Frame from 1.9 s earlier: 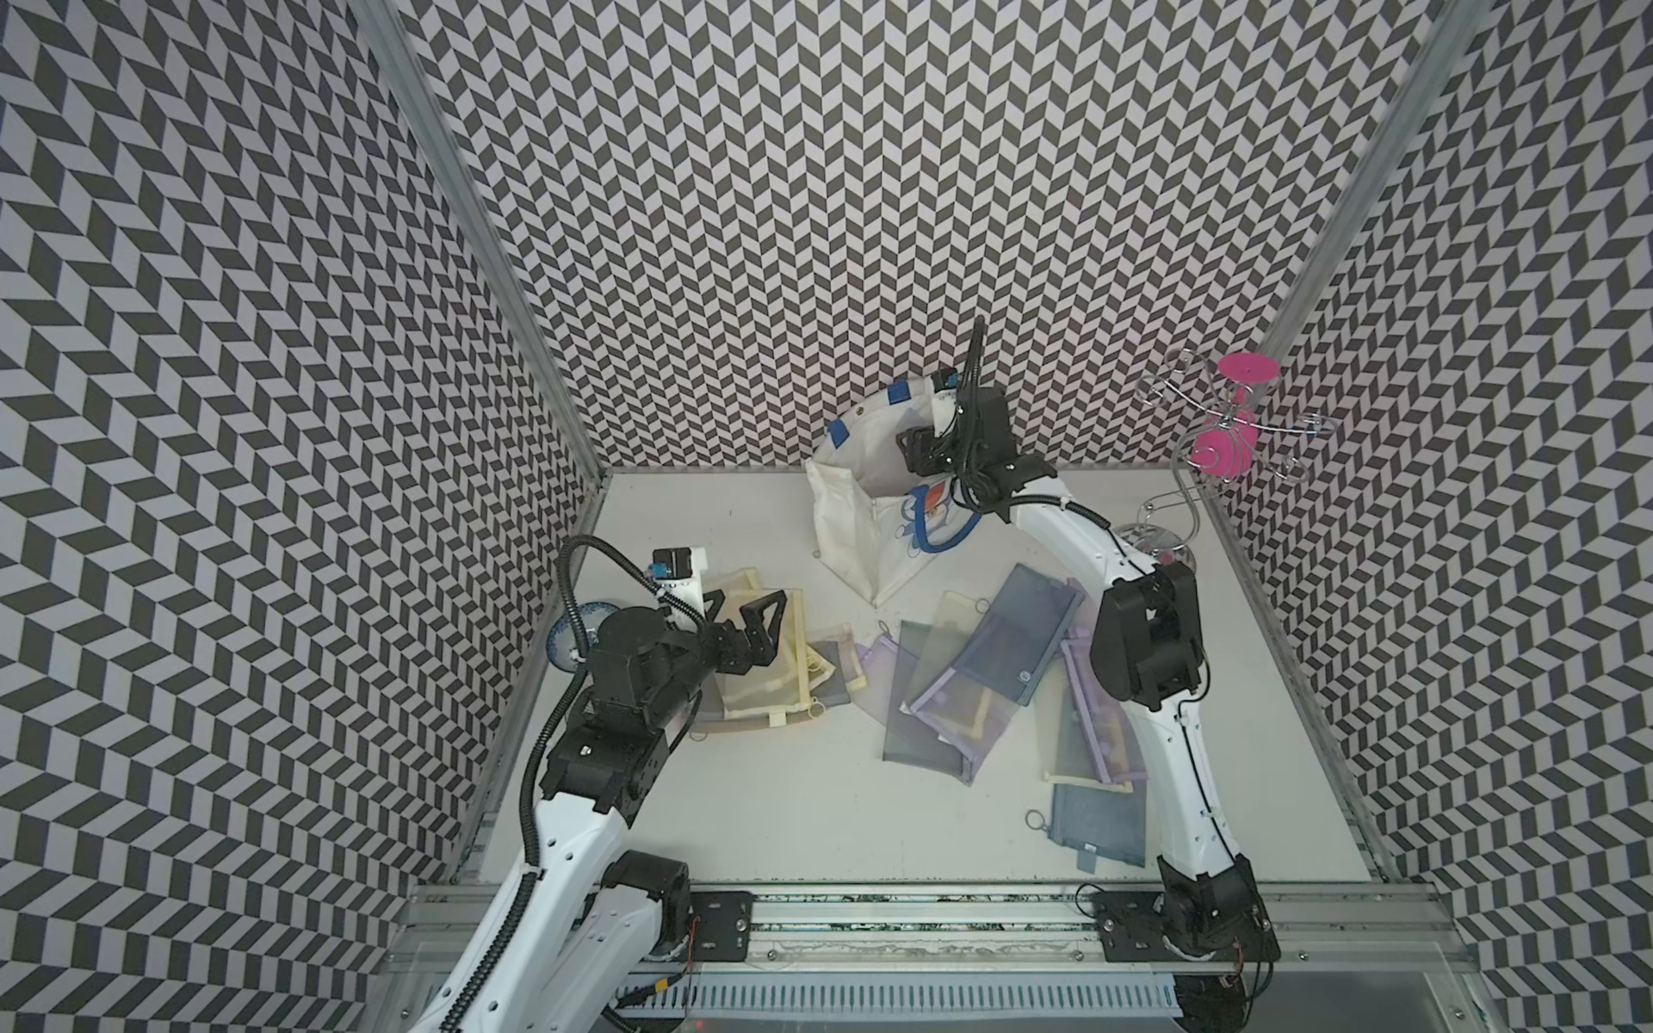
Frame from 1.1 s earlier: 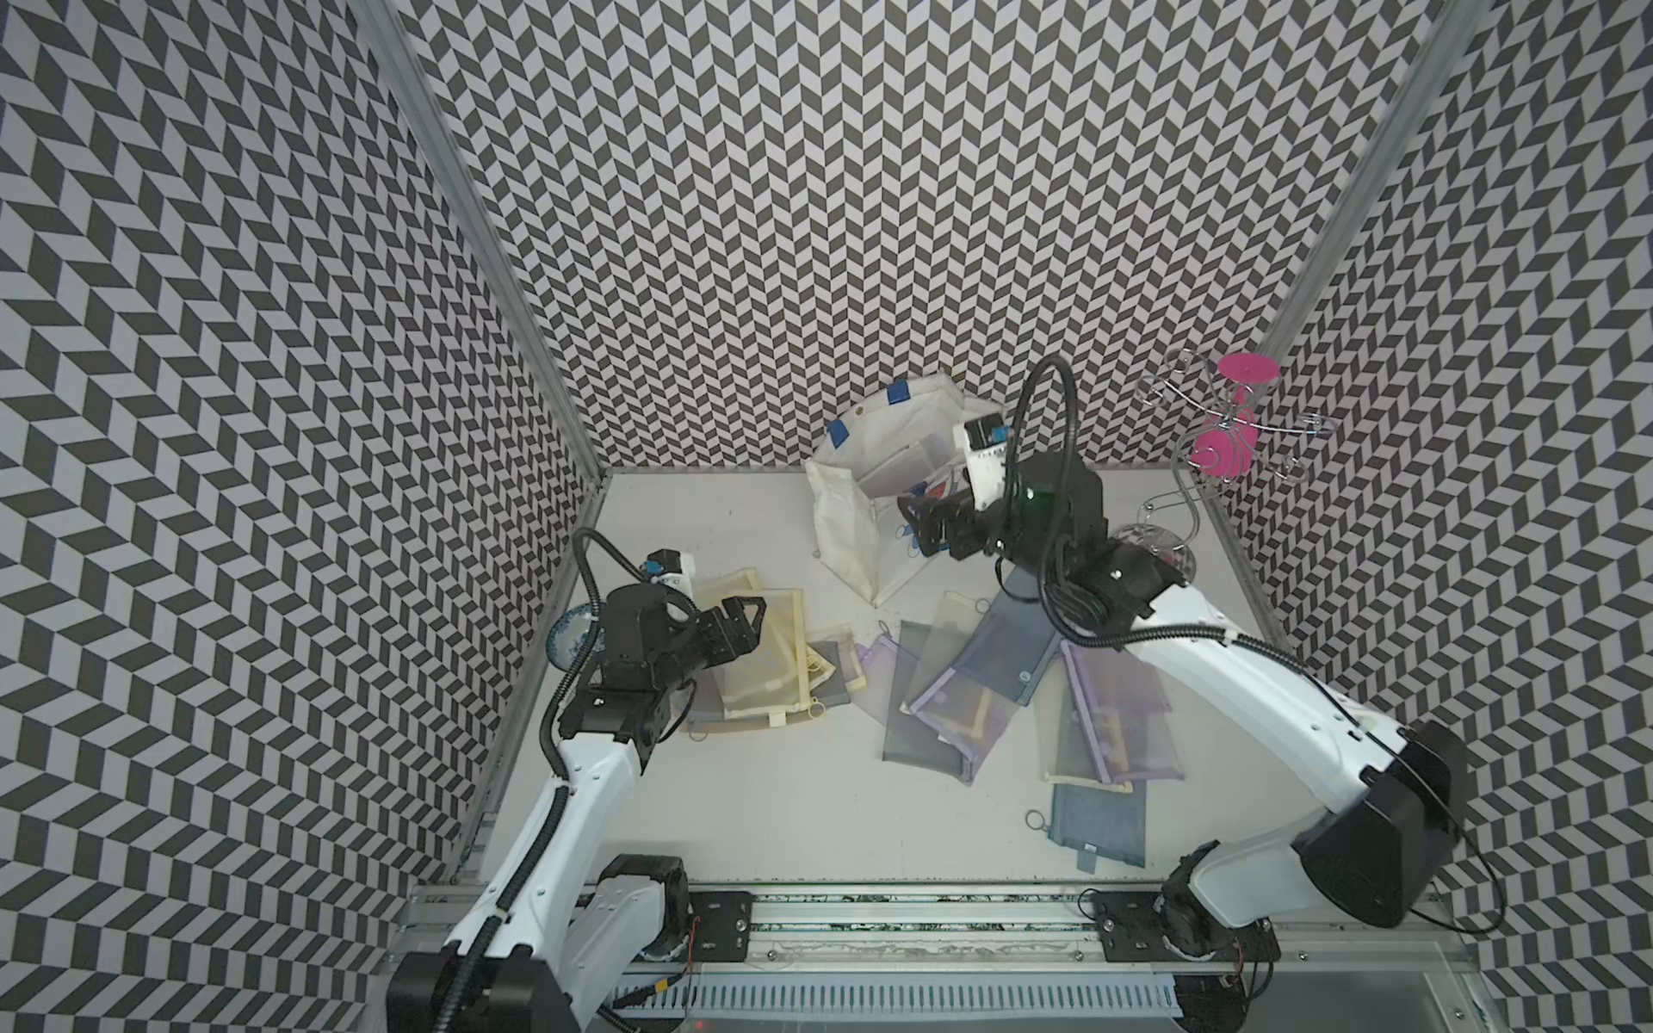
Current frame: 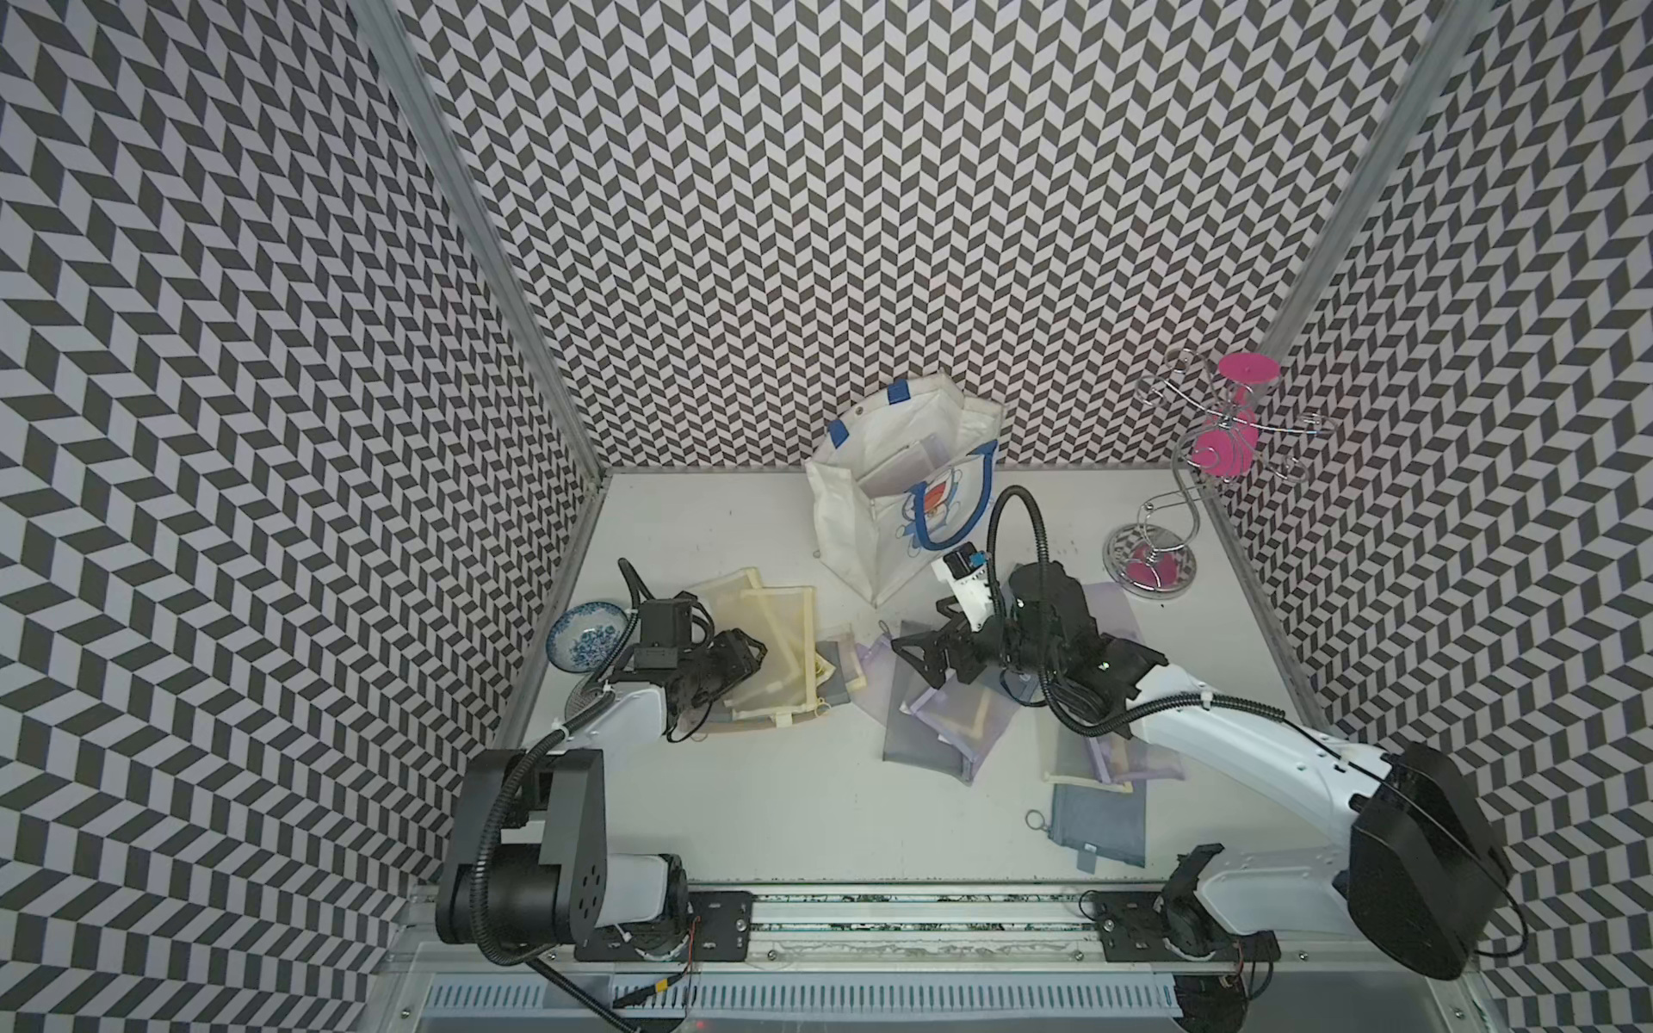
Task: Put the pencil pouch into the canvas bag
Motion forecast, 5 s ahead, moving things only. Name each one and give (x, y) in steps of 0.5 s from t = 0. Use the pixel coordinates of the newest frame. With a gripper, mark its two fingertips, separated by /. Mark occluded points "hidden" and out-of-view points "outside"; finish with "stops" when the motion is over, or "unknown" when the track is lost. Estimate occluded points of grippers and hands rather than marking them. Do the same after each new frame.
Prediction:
yellow mesh pouch: (770, 651) (783, 648) (806, 641) (854, 646) (872, 655) (894, 493) (910, 386) (911, 399) (908, 431) (909, 447) (913, 447)
left gripper: (765, 646)/(757, 664) (772, 652)/(766, 664) (794, 647)/(790, 656) (826, 664)/(823, 672) (835, 667)/(834, 677) (813, 635)/(804, 680) (794, 613)/(780, 683) (784, 609)/(773, 679) (774, 612)/(766, 678) stops
right gripper: (891, 640)/(932, 684) (917, 661)/(958, 709) (924, 681)/(972, 732) (900, 682)/(949, 726) (883, 671)/(900, 690) (894, 513)/(902, 528) (905, 406)/(911, 423) (911, 414)/(914, 432) (907, 436)/(913, 460) (896, 432)/(906, 469) (918, 404)/(929, 444)

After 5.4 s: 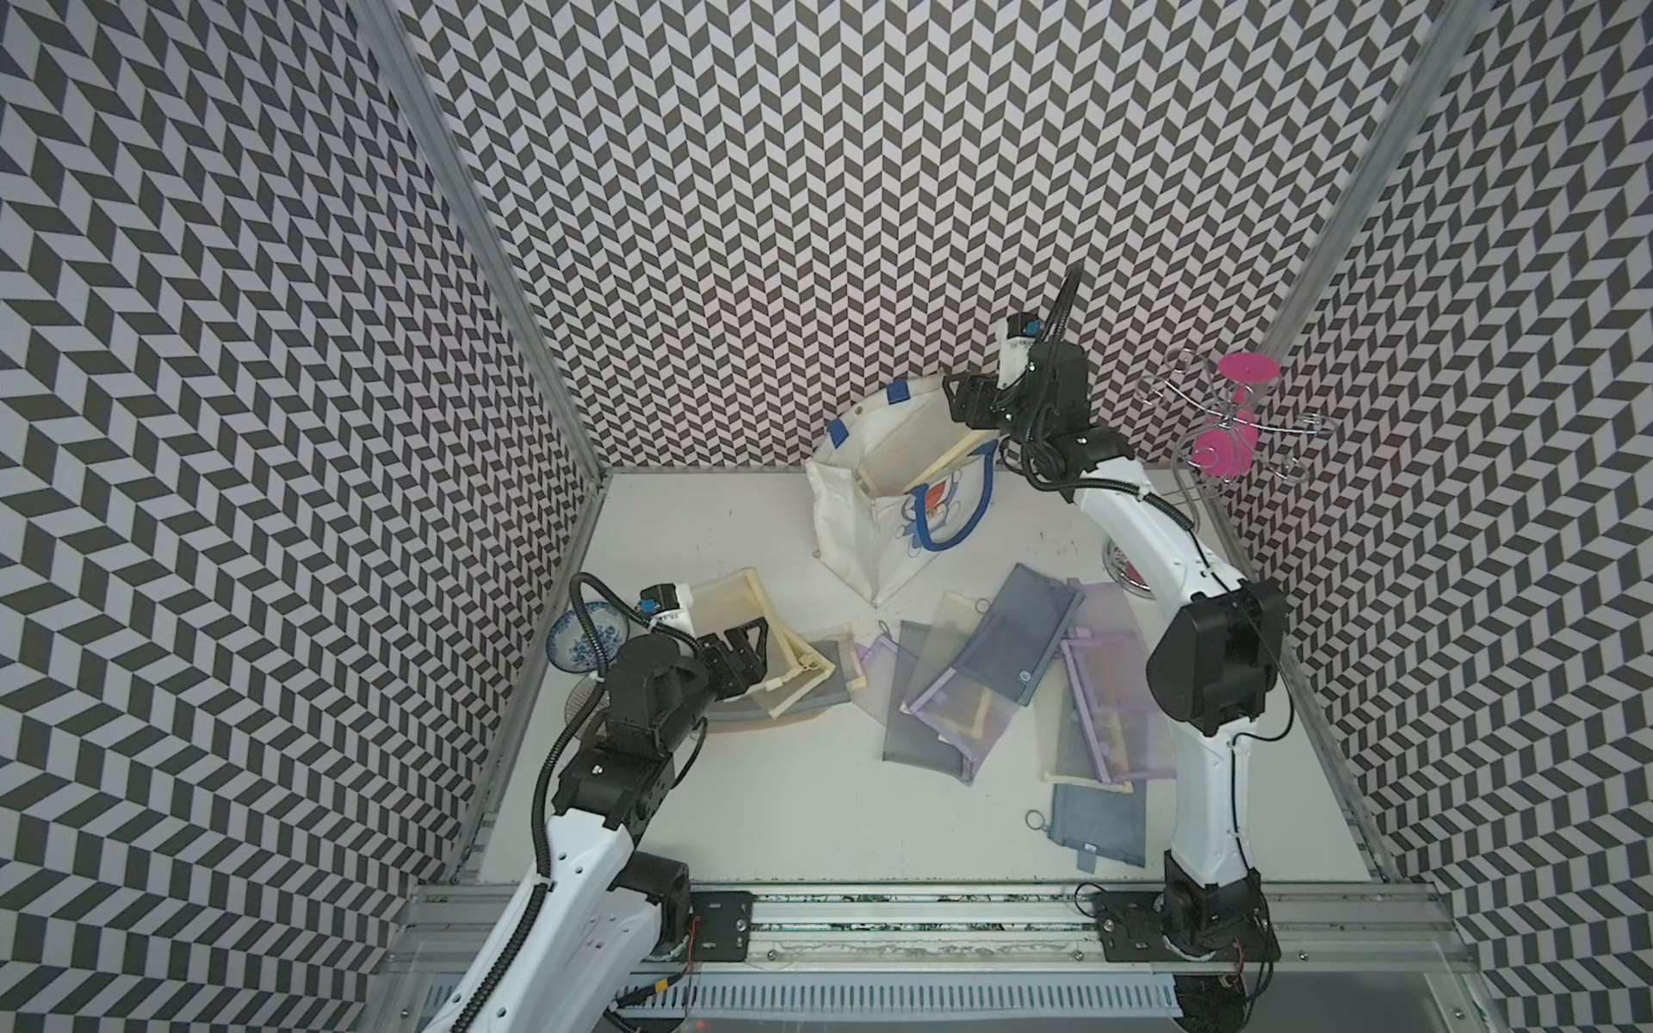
left gripper: (765, 620)/(762, 677) (765, 620)/(762, 677) (765, 620)/(762, 677) (765, 620)/(762, 677) (765, 620)/(762, 677) (762, 620)/(762, 674) (733, 609)/(739, 653) (723, 643)/(728, 669) (726, 648)/(731, 669) (724, 632)/(726, 657) (728, 620)/(725, 638)
right gripper: (943, 377)/(953, 418) (943, 413)/(953, 447) (925, 426)/(935, 457) (929, 411)/(938, 447) (918, 408)/(931, 442) (922, 431)/(938, 467) (963, 473)/(987, 522) (894, 615)/(930, 664) (903, 594)/(939, 645) (909, 602)/(944, 654) (888, 619)/(928, 667)

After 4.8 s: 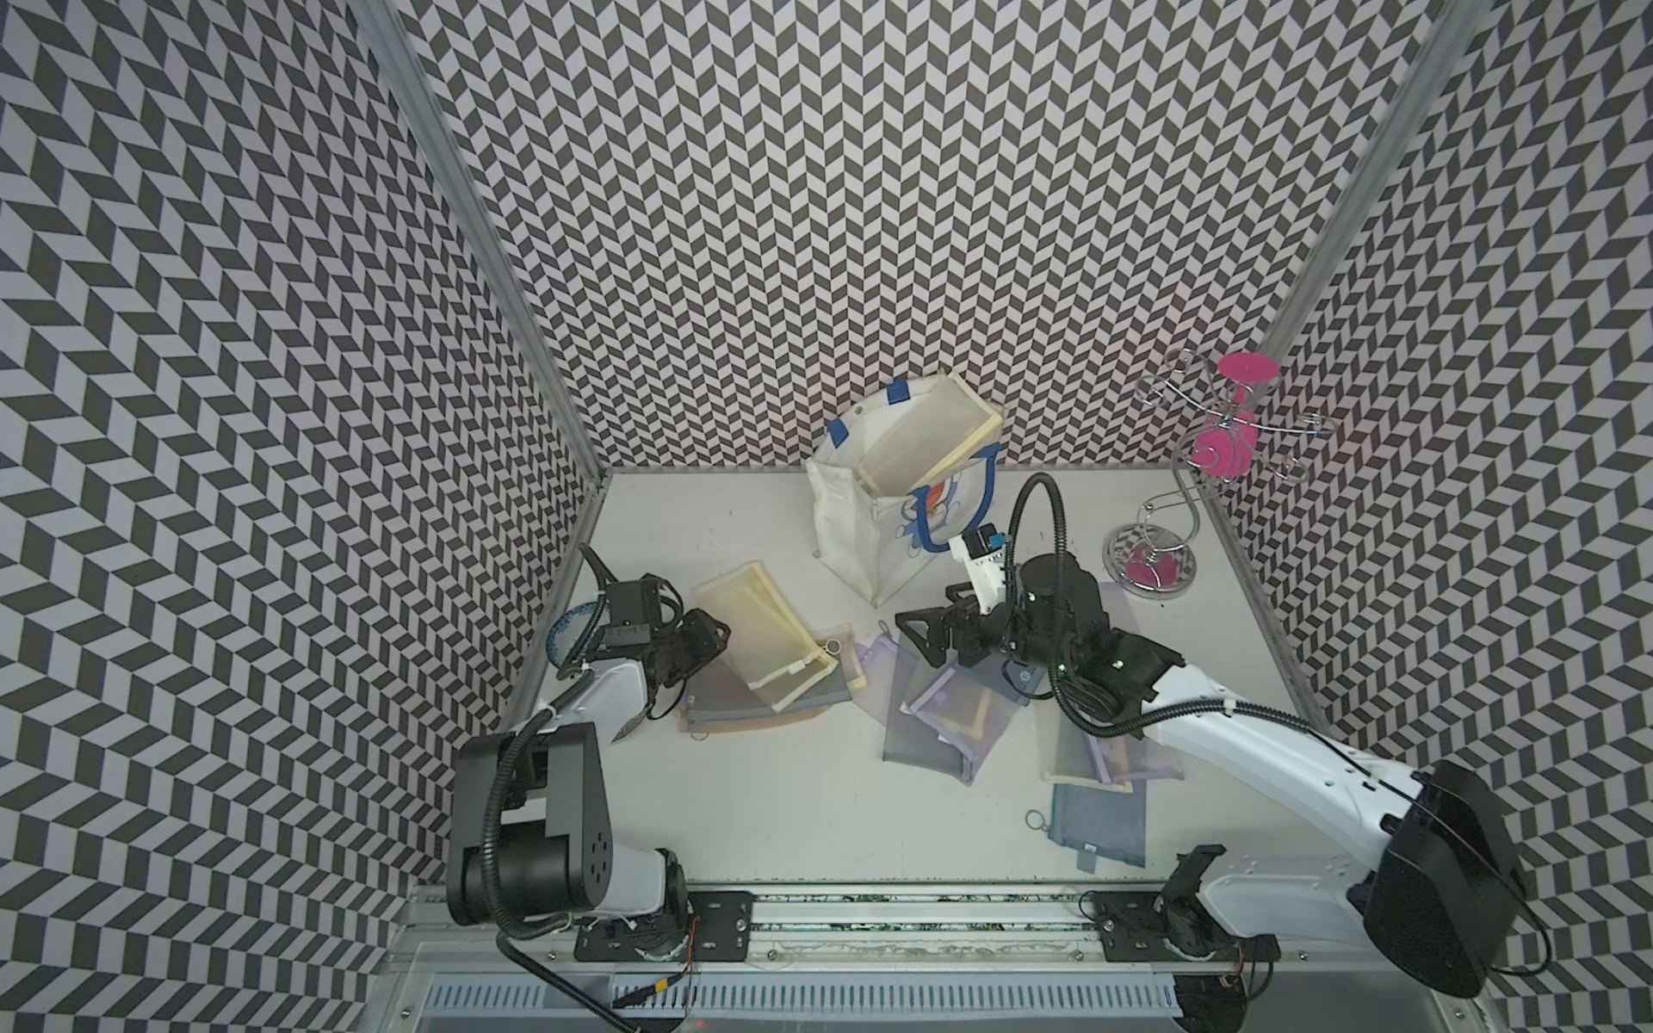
yellow mesh pouch: (759, 628) (759, 628) (764, 625) (803, 602) (851, 609) (897, 614) (930, 466) (948, 366) (925, 416) (912, 440) (907, 447)
left gripper: (726, 622)/(723, 643) (731, 617)/(728, 630) (737, 594)/(735, 606) (796, 573)/(793, 583) (831, 582)/(828, 593) (863, 591)/(860, 601) (833, 568)/(820, 609) (809, 554)/(790, 617) (806, 560)/(790, 621) (794, 568)/(783, 619) (780, 573)/(775, 615)
right gripper: (894, 615)/(930, 664) (881, 625)/(925, 671) (907, 610)/(948, 659) (922, 597)/(957, 638) (915, 610)/(938, 638) (909, 621)/(919, 635) (931, 476)/(938, 487) (942, 373)/(946, 387) (929, 416)/(932, 442) (915, 417)/(922, 453) (899, 395)/(912, 439)

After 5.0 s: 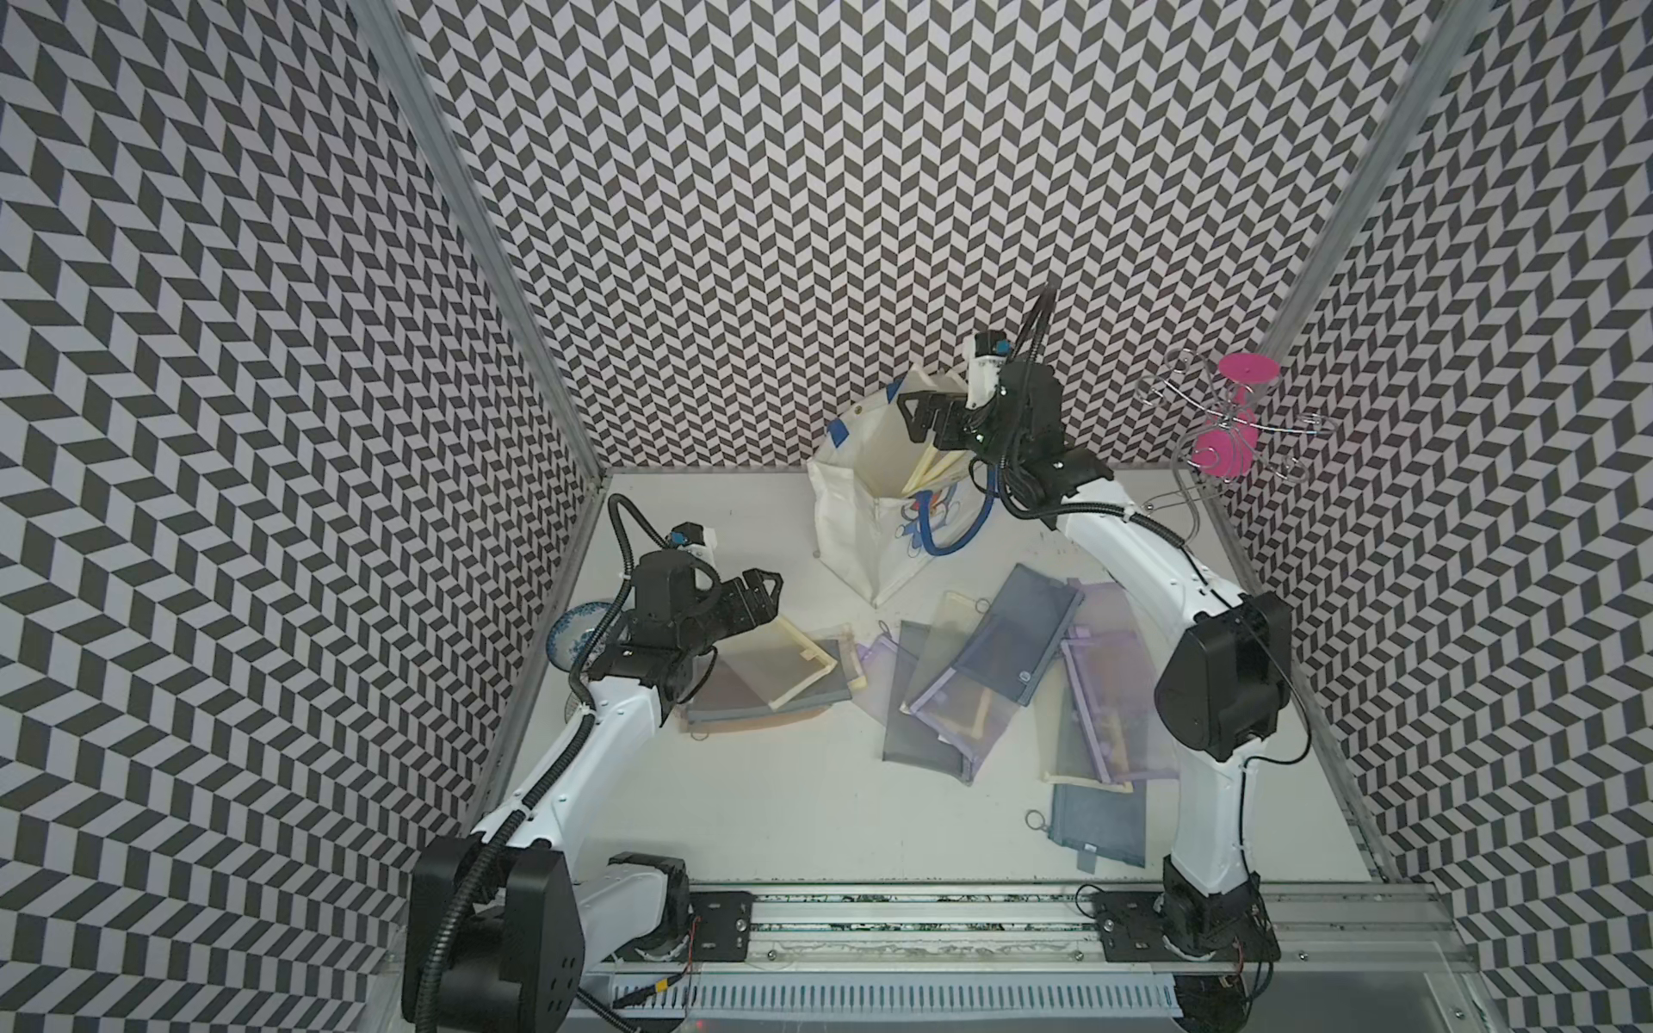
yellow mesh pouch: (907, 447) (915, 445) (921, 442) (922, 442) (924, 447) (934, 460) (938, 463) (914, 467) (898, 470) stops
left gripper: (780, 573)/(775, 615) (765, 595)/(762, 628) (820, 541)/(813, 581) (878, 477)/(872, 508) (858, 473)/(856, 498) (834, 486)/(834, 509) (826, 488)/(826, 513) (817, 481)/(817, 506) stops
right gripper: (899, 395)/(912, 439) (933, 426)/(946, 467) (977, 442)/(992, 479) (964, 446)/(979, 472) (956, 464)/(972, 484) (959, 490)/(976, 514) (987, 482)/(1007, 523) (948, 461)/(967, 496) (930, 445)/(945, 480) (930, 419)/(941, 460) (924, 418)/(934, 460)

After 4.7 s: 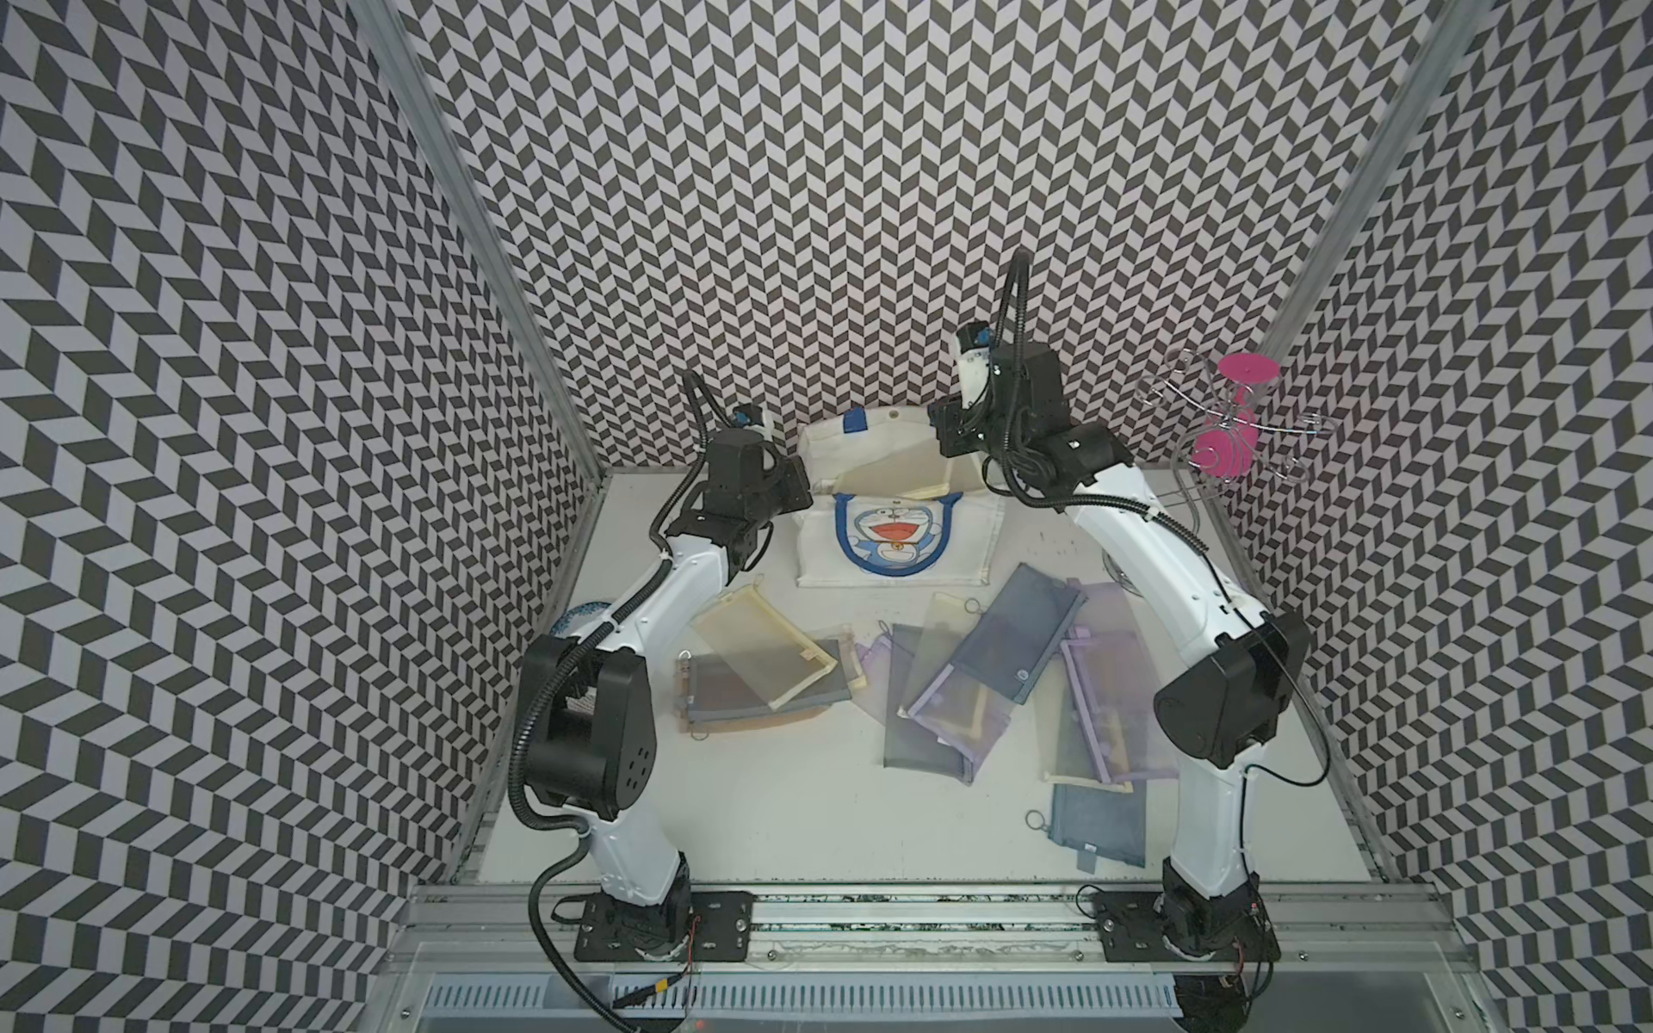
long blue mesh pouch: (1018, 633) (1018, 633) (1018, 633) (1018, 633) (1018, 633) (1018, 633) (1018, 633) (1021, 625) (1029, 617) (1036, 606) (1031, 586)
left gripper: (806, 478)/(808, 504) (808, 479)/(811, 505) (811, 480)/(813, 506) (811, 472)/(811, 506) (847, 531)/(839, 577) (916, 605)/(900, 650) (982, 630)/(968, 664) (990, 641)/(978, 674) (998, 648)/(982, 678) (991, 637)/(966, 665) (983, 588)/(958, 613)
right gripper: (930, 408)/(940, 452) (920, 424)/(931, 465) (913, 440)/(923, 479) (925, 454)/(944, 493) (962, 508)/(988, 551) (1004, 581)/(1035, 625) (1020, 659)/(1049, 687) (1014, 654)/(1040, 678) (1018, 646)/(1037, 665) (1030, 639)/(1039, 652) (1027, 638)/(1033, 650)

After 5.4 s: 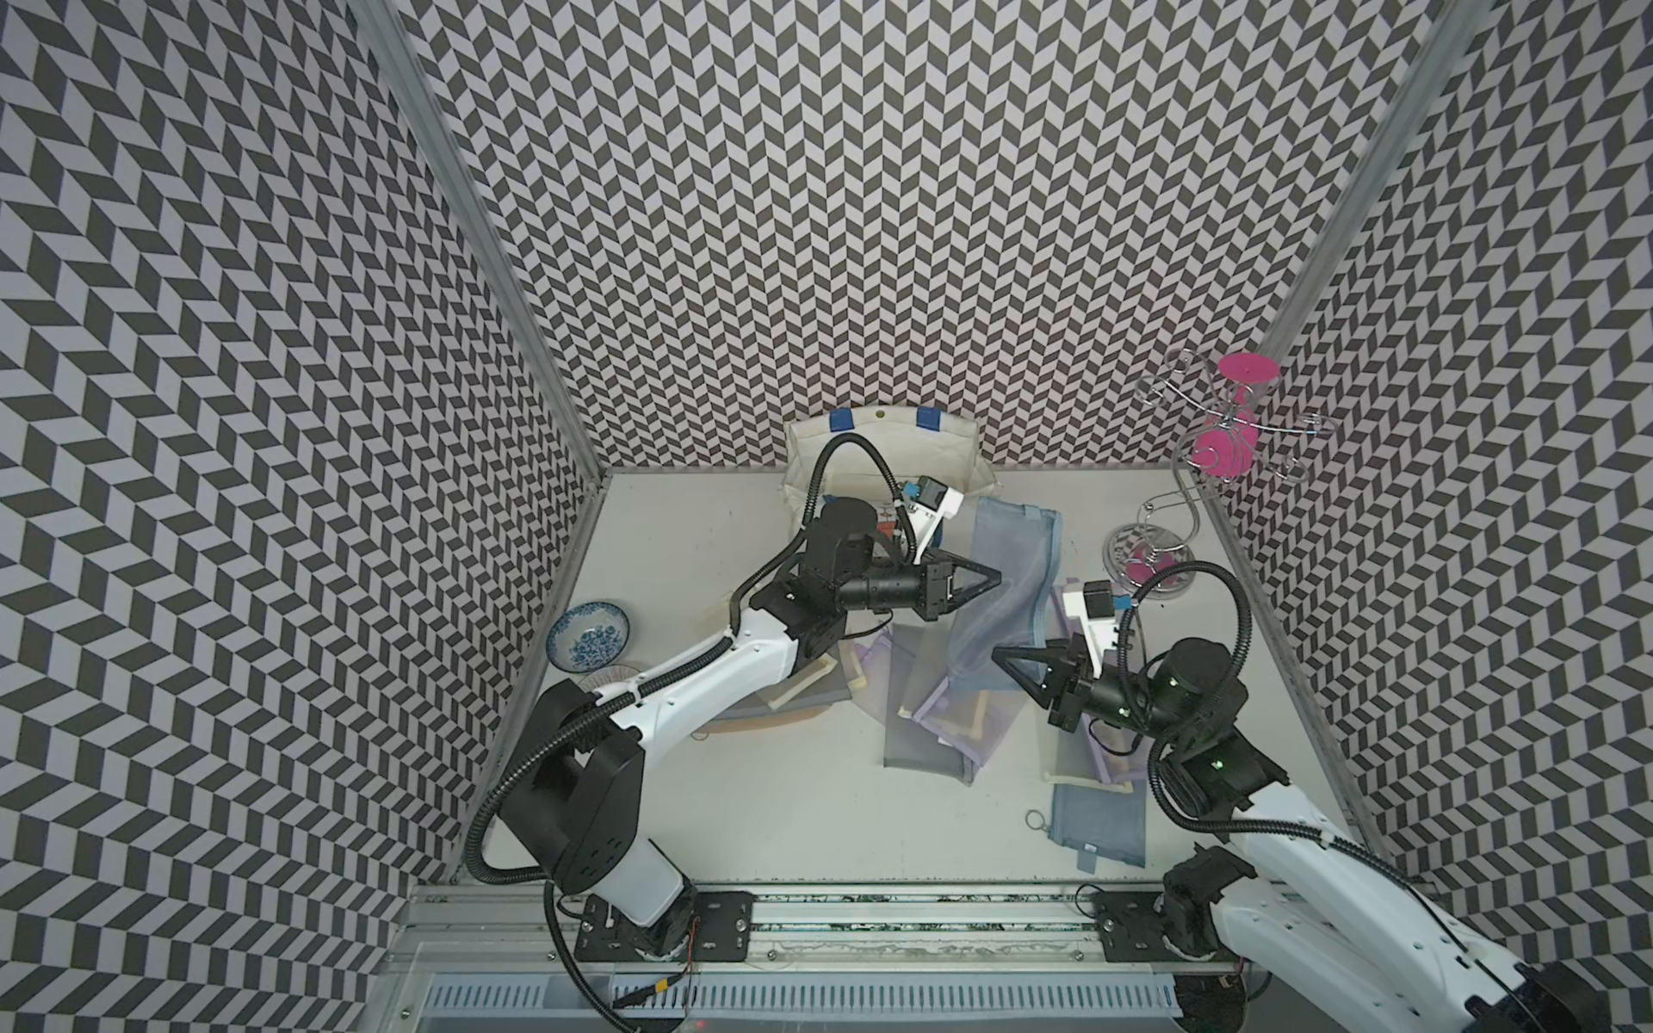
long blue mesh pouch: (1002, 597) (956, 511) (911, 425) (900, 444) (899, 488) (894, 496) stops
purple mesh pouch: (979, 684) (979, 684) (979, 684) (979, 684) (979, 684) (979, 684) (984, 684) (991, 688) (1016, 686) (1036, 660) (1012, 656)
left gripper: (1000, 573)/(997, 584) (957, 512)/(950, 526) (915, 451)/(903, 469) (905, 455)/(893, 473) (904, 475)/(891, 493) (920, 483)/(894, 532) (966, 638)/(943, 669) (983, 676)/(960, 700) (989, 679)/(966, 698) (964, 616)/(939, 640) (1007, 622)/(1000, 635)
right gripper: (992, 651)/(1002, 666) (994, 623)/(1015, 659) (996, 594)/(1028, 652) (1006, 585)/(1040, 647) (1018, 581)/(1051, 643) (1028, 584)/(1056, 643) (1010, 674)/(1046, 713) (1004, 687)/(1034, 716) (1013, 682)/(1030, 699) (1025, 654)/(1033, 664) (1012, 656)/(1018, 666)

